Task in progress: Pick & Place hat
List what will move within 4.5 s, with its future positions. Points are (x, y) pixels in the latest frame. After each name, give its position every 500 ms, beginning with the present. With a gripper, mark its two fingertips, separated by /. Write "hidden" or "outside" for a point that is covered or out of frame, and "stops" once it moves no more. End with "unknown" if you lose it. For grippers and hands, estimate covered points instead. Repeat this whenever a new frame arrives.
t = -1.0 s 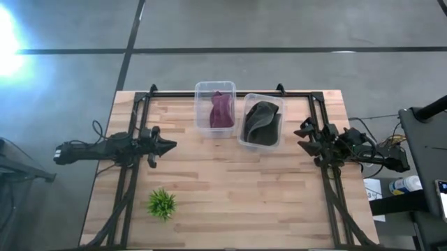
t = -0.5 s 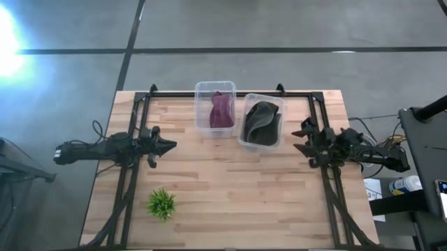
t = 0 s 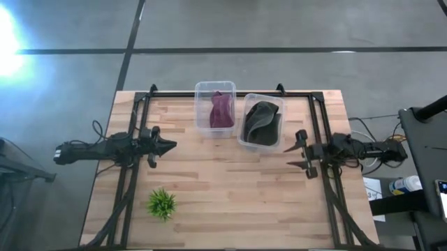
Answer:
robot's right gripper: (287, 162)/(284, 152) (285, 157)/(283, 147) (283, 153)/(282, 143) stops

